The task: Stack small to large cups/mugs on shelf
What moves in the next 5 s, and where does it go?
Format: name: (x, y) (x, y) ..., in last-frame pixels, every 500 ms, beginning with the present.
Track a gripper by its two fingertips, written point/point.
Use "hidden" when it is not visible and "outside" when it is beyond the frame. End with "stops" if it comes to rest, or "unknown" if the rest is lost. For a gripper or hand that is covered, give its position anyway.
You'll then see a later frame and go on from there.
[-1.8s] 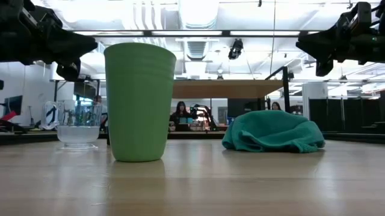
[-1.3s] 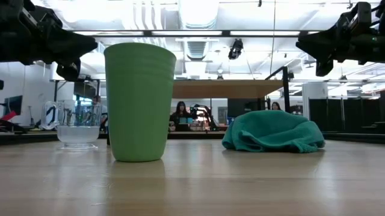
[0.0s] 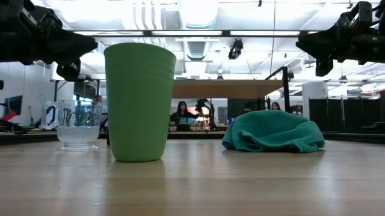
robot's left gripper: (95, 49)/(93, 46) (95, 48)/(93, 45) (96, 33)/(95, 30) (98, 30)/(96, 27) (103, 13)/(102, 9) (101, 11)/(99, 9) (93, 47)/(92, 44) (93, 57)/(92, 54) (76, 79)/(75, 78) (74, 97)/(73, 96) (80, 97)/(80, 96)
robot's right gripper: (298, 39)/(296, 43) (297, 41)/(295, 45) (300, 34)/(298, 40) outside outside outside outside outside outside stops

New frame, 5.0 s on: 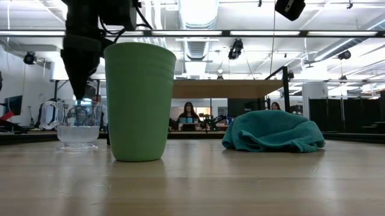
clear glass mug: (76, 125) (77, 125) (80, 120) (98, 87) (135, 38) (154, 39) (149, 54) hidden hidden hidden hidden
robot's left gripper: (80, 97)/(80, 96) (80, 107)/(80, 107) (81, 103)/(81, 103) (95, 82)/(95, 82) (143, 19)/(143, 19) (146, 36)/(146, 36) (139, 52)/(139, 52) (139, 54)/(139, 54) (140, 60)/(140, 60) (145, 61)/(146, 60) (147, 52)/(149, 50)

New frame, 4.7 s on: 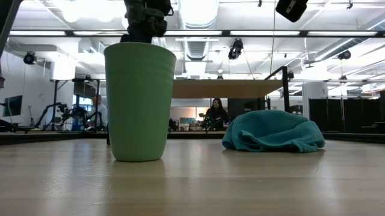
robot's left gripper: (145, 60)/(147, 58) (146, 43)/(149, 40) (136, 23)/(137, 19) (121, 39)/(122, 36) (129, 50)/(130, 48) (134, 49)/(135, 47) (132, 51)/(133, 48) (132, 54)/(134, 52) (139, 52)/(141, 49) (144, 50)/(146, 47) (142, 25)/(144, 19)
robot's right gripper: outside outside outside (230, 10)/(229, 14) (196, 34)/(197, 37) (180, 42)/(181, 45) (172, 40)/(173, 43) (173, 41)/(174, 43) (173, 41)/(174, 44) (174, 46)/(176, 48) (203, 31)/(203, 34)

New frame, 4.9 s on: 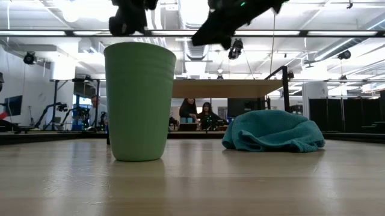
pale yellow cup: hidden hidden hidden hidden hidden hidden hidden hidden hidden (283, 12) (249, 13)
robot's left gripper: (143, 31)/(144, 26) (134, 10)/(135, 4) outside outside outside outside outside outside outside stops
robot's right gripper: (191, 39)/(192, 42) outside outside outside outside outside outside outside outside (349, 31)/(349, 31) (246, 4)/(246, 4)

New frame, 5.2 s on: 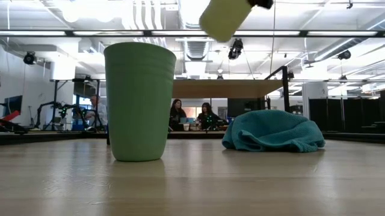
pale yellow cup: (226, 13) (194, 29) (215, 13) (211, 1) hidden hidden hidden hidden hidden hidden hidden
robot's left gripper: outside (159, 2)/outside (162, 5)/(163, 2) outside outside outside outside outside outside outside outside
robot's right gripper: (234, 16)/(234, 16) (203, 28)/(203, 28) (217, 14)/(217, 14) outside outside outside outside outside outside stops

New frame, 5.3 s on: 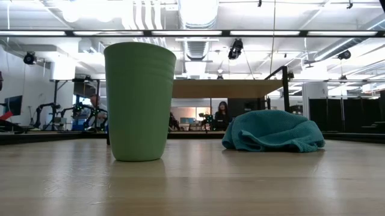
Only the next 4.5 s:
pale yellow cup: hidden hidden hidden hidden hidden (204, 2) (208, 14) (210, 29) (209, 38) (210, 45)
robot's left gripper: outside outside outside outside outside (196, 5)/(196, 5) (199, 23)/(199, 23) (197, 45)/(197, 45) (197, 48)/(197, 48) (196, 57)/(196, 57)
robot's right gripper: outside outside outside outside outside (212, 1)/(211, 1) (215, 16)/(214, 17) (219, 35)/(218, 35) (218, 40)/(218, 40) (219, 40)/(219, 40)

